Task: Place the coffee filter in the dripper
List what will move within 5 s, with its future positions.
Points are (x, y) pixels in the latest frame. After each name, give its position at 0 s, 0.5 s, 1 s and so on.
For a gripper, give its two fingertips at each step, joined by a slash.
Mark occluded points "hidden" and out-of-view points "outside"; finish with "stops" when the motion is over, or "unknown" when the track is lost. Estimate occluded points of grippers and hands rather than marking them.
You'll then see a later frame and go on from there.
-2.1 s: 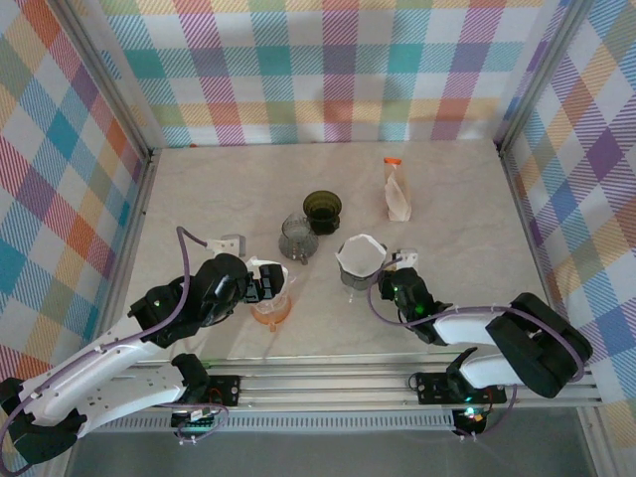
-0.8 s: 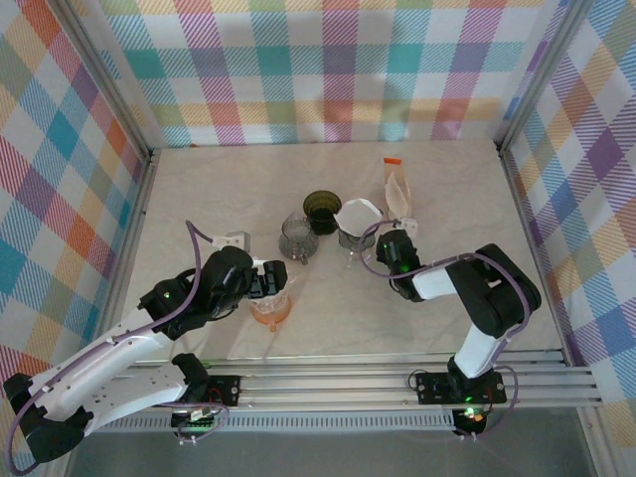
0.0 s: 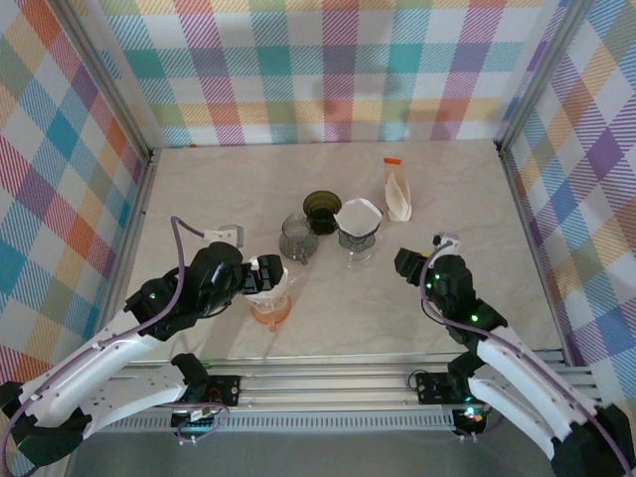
orange carafe with dripper and filter: (268, 295) (268, 295) (268, 295) (267, 294) (258, 287) (240, 267) (235, 259) stops
smoky grey glass pitcher: (298, 238) (298, 238) (298, 238) (298, 238) (298, 238) (298, 238) (298, 238) (298, 238) (298, 238) (299, 244) (311, 267)
robot's left gripper: (238, 264)/(275, 260) (224, 257)/(263, 253) (212, 258)/(251, 254) (208, 260)/(247, 257) (207, 261)/(246, 257) (201, 263)/(239, 259) stops
robot's right gripper: (402, 249)/(420, 254) (343, 315)/(361, 305) (297, 314)/(314, 299) (284, 316)/(300, 300) (274, 311)/(288, 297) (252, 288)/(266, 276) (255, 286)/(270, 274) (277, 271)/(299, 263) (295, 259)/(316, 252) (302, 259)/(310, 256) (319, 289)/(324, 286)

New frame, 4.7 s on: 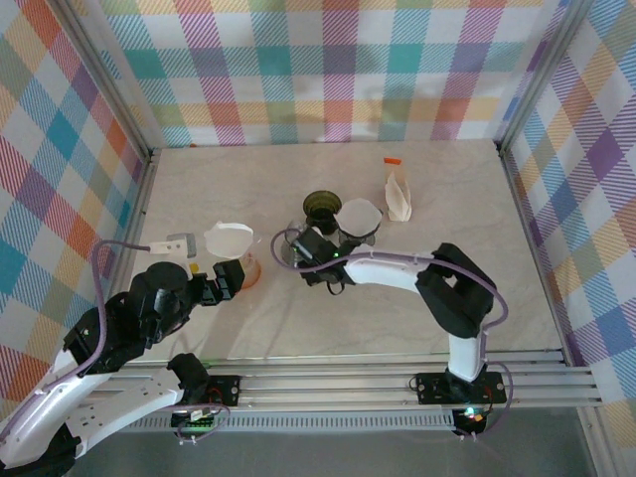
smoky grey glass pitcher: (300, 247) (319, 280) (342, 294) stops
dark green dripper: (322, 212) (322, 212) (322, 212) (322, 212) (322, 212) (322, 212) (322, 212) (322, 212) (320, 205) (313, 173) (319, 189)
robot's left gripper: (199, 265)/(237, 261) (200, 265)/(239, 260) (210, 264)/(248, 261) (239, 238)/(274, 236) (287, 201)/(306, 199) (298, 200)/(311, 200) (296, 209)/(307, 209) (300, 208)/(307, 208) (305, 199)/(306, 199) (300, 181)/(301, 181) (285, 144)/(286, 144)
robot's right gripper: (309, 269)/(316, 266) (331, 299)/(337, 297) (354, 318)/(362, 315) (352, 311)/(371, 305) (366, 305)/(387, 299) (374, 305)/(395, 300) (377, 304)/(399, 300) (379, 305)/(401, 300) (381, 305)/(403, 301) (385, 304)/(407, 301) (387, 302)/(409, 299)

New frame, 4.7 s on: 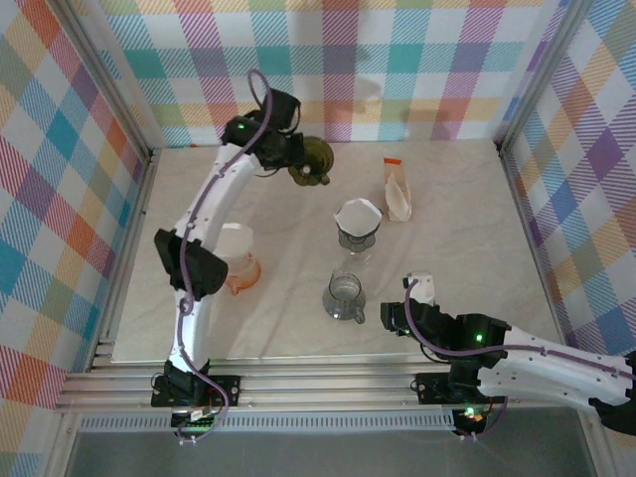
dark green dripper: (310, 161) (325, 207) (340, 254) (346, 273) stops
robot's left gripper: (292, 157)/(293, 157) (285, 173)/(286, 172) (317, 260)/(318, 260) (330, 266)/(331, 266) (329, 269)/(330, 269) (322, 270)/(333, 270) (308, 253)/(343, 252) (283, 249)/(317, 249) (274, 266)/(308, 265) stops
robot's right gripper: (386, 304)/(408, 301) (388, 302)/(410, 299) (391, 303)/(414, 300) (396, 304)/(419, 302) (398, 305)/(421, 303) (399, 305)/(421, 304) (393, 305)/(418, 303) (403, 283)/(423, 288) (403, 208)/(417, 210) (397, 194)/(408, 193) (396, 194)/(405, 193)

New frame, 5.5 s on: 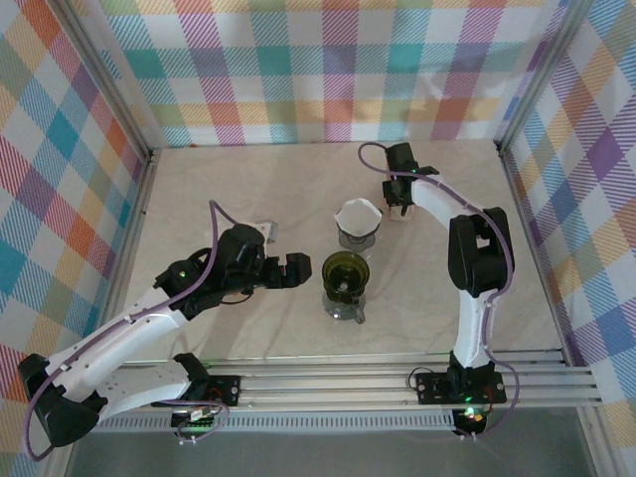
white paper coffee filter: (397, 198) (405, 195) (402, 204) (383, 234) (358, 267) (354, 267) (341, 266) stops
robot's left gripper: (274, 266)/(307, 265) (274, 267)/(308, 265) (273, 266)/(306, 263) (270, 266)/(304, 264) (270, 267)/(303, 265) (270, 269)/(303, 268) (272, 270)/(304, 269) (272, 270)/(304, 269) (274, 271)/(307, 269) (280, 268)/(313, 267) (293, 267)/(323, 265)
robot's right gripper: (397, 195)/(404, 194) (405, 195)/(406, 195) (426, 203)/(426, 203) (387, 234)/(388, 234) (367, 260)/(368, 260) (362, 259)/(362, 259) (353, 264)/(359, 262) (352, 250)/(373, 244) (343, 261)/(358, 255) (352, 254)/(353, 254) (354, 258)/(355, 258)

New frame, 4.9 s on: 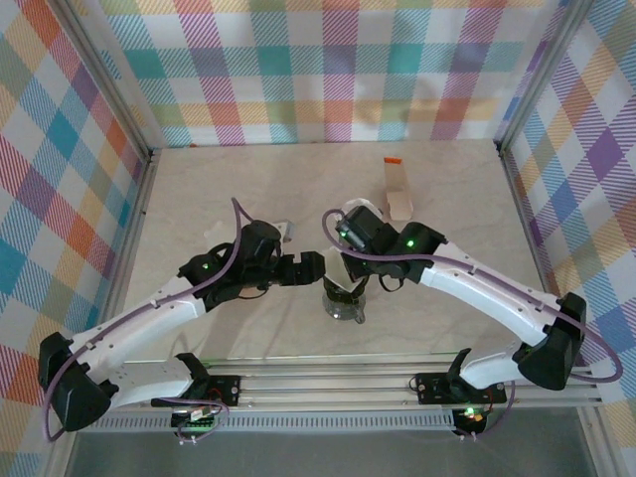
robot's left gripper: (290, 268)/(321, 265) (303, 268)/(325, 266) (309, 273)/(324, 271) stops
robot's right gripper: (356, 256)/(356, 256) (354, 266)/(355, 265) (354, 266)/(355, 266) (350, 266)/(372, 256) (360, 267)/(383, 259) (345, 273)/(370, 265) (348, 277)/(371, 269) (348, 278)/(371, 270) (348, 278)/(371, 269) (348, 278)/(371, 269) (349, 271)/(373, 262)

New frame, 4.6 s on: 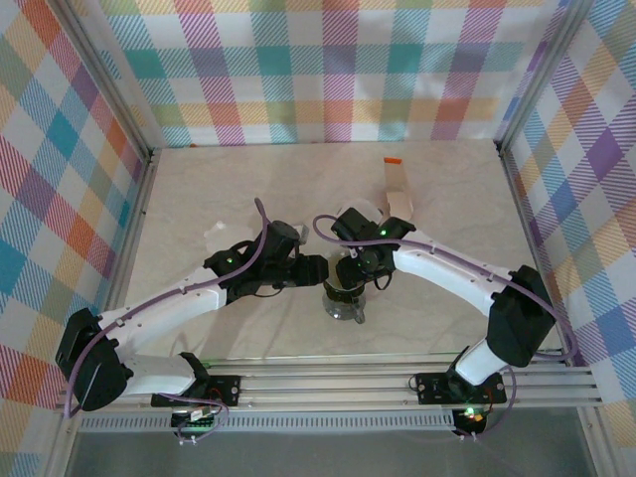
orange carafe with dripper and filter: (235, 258) (235, 258) (235, 258) (235, 258) (235, 258) (235, 258) (235, 258) (235, 258) (246, 257) (276, 256) (285, 256)
robot's left gripper: (309, 272)/(326, 270) (309, 272)/(325, 271) (309, 273)/(327, 272) (306, 266)/(330, 263) (231, 231)/(258, 220) (180, 262)/(186, 252) (195, 268)/(195, 268) (217, 270)/(217, 270) (229, 267)/(229, 267) (259, 268)/(259, 268) (250, 267)/(253, 262)
robot's right gripper: (348, 278)/(370, 269) (350, 268)/(374, 259) (362, 262)/(387, 254) (372, 264)/(398, 257) (375, 272)/(401, 265) (378, 270)/(403, 264) stops

